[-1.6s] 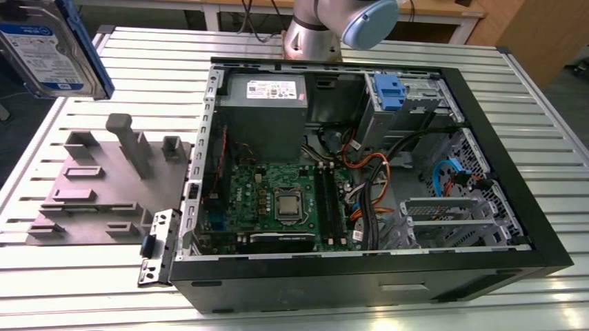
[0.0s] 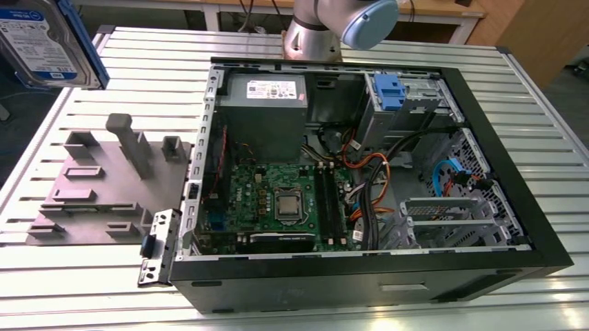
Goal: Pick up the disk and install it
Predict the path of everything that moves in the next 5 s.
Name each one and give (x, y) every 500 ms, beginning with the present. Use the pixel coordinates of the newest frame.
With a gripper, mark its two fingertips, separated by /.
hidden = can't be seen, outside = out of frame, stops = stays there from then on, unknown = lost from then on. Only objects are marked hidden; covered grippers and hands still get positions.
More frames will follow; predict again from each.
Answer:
hard disk in blue caddy: (40, 35) (39, 34) (38, 33) (36, 31) (35, 28) (35, 28) (34, 27) (33, 25) stops
gripper: (25, 14)/(16, 26) (25, 13)/(15, 24) (24, 11)/(14, 23) (22, 8)/(12, 19) (20, 5)/(10, 16) (20, 4)/(9, 16) (19, 3)/(9, 15) (17, 0)/(6, 12) outside/(4, 9) outside/(1, 4) outside/(1, 4)

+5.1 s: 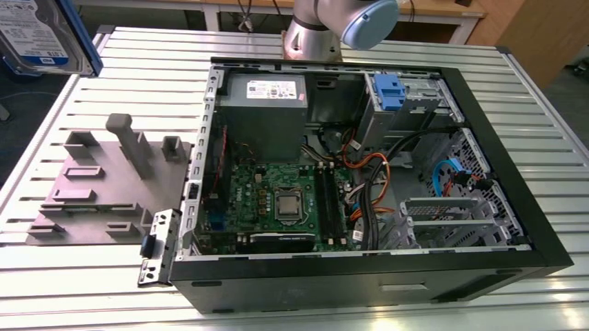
hard disk in blue caddy: (30, 21) (32, 21) (37, 21) (46, 21) (58, 21) (68, 21) (76, 22) (83, 22) (91, 22) (95, 22) (97, 22)
gripper: outside/(1, 4) outside/(2, 3) outside/(9, 4) outside/(20, 4) outside/(32, 4) outside/(46, 4) outside/(55, 4) outside/(61, 4) outside/(68, 4) outside/(73, 4) outside/(76, 4)

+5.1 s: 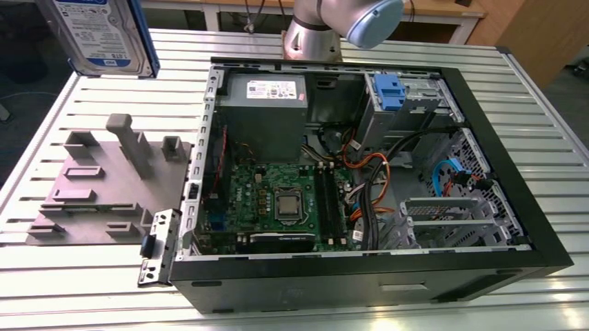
hard disk in blue caddy: (98, 22) (99, 22) (100, 22) (101, 22) (106, 22) (114, 23) (124, 23) (138, 23) (154, 23) (171, 24) (188, 24)
gripper: outside/(76, 4) outside/(77, 4) outside/(76, 3) outside/(77, 3) outside/(83, 3) outside/(93, 3) outside/(105, 3) outside/(121, 3) outside/(139, 3) outside/(157, 3) outside/(175, 3)

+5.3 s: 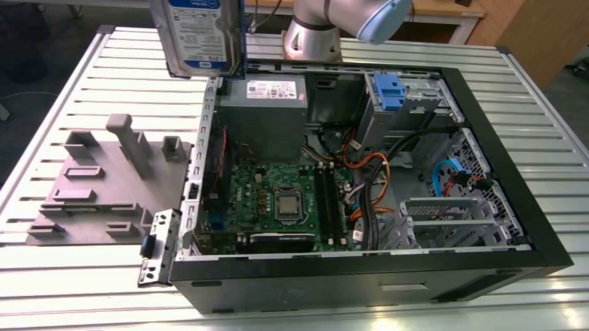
hard disk in blue caddy: (198, 25) (213, 25) (229, 26) (245, 26) (261, 26) (276, 27) (292, 27) (309, 28) (324, 28) (330, 29) (330, 29)
gripper: outside/(187, 3) outside/(206, 3) outside/(224, 3) outside/(241, 3) outside/(259, 3) outside/(276, 3) outside/(292, 4) outside/(309, 4) outside/(325, 4) outside/(332, 4) outside/(332, 4)

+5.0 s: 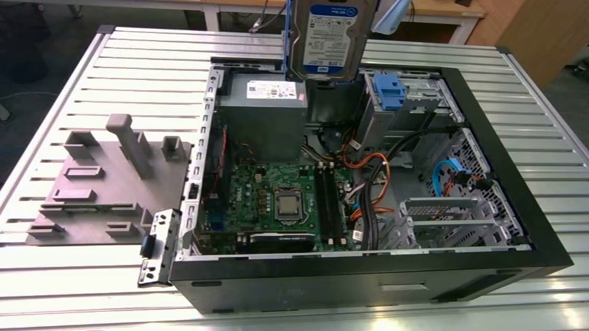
hard disk in blue caddy: (330, 29) (332, 33) (333, 37) (335, 41) (337, 48) (338, 56) (340, 64) (342, 73) (344, 81) (346, 88) (348, 94)
gripper: outside/(332, 4) outside/(333, 7) (332, 0)/(335, 11) (334, 5)/(336, 17) (336, 12)/(338, 24) (337, 18)/(340, 31) (340, 25)/(343, 39) (342, 33)/(345, 47) (345, 42)/(348, 57) (347, 49)/(350, 65) (348, 55)/(352, 71)

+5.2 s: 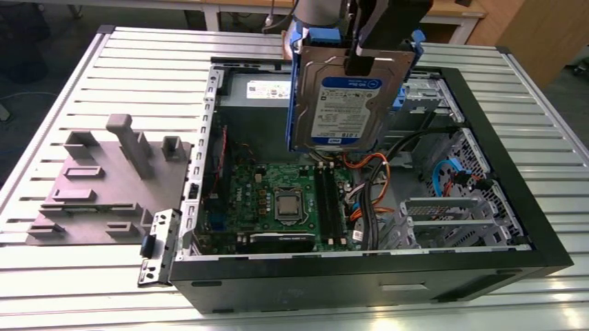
hard disk in blue caddy: (349, 97) (350, 101) (350, 105) (352, 108) (352, 109) (359, 110) (373, 112) (379, 120) (384, 129) (393, 132) (401, 136)
gripper: (349, 57)/(353, 73) (351, 63)/(355, 81) (352, 66)/(356, 84) (352, 68)/(357, 86) (352, 70)/(357, 87) (357, 71)/(362, 88) (374, 71)/(379, 89) (380, 77)/(386, 95) (384, 85)/(390, 104) (388, 93)/(394, 113) (398, 94)/(405, 114)

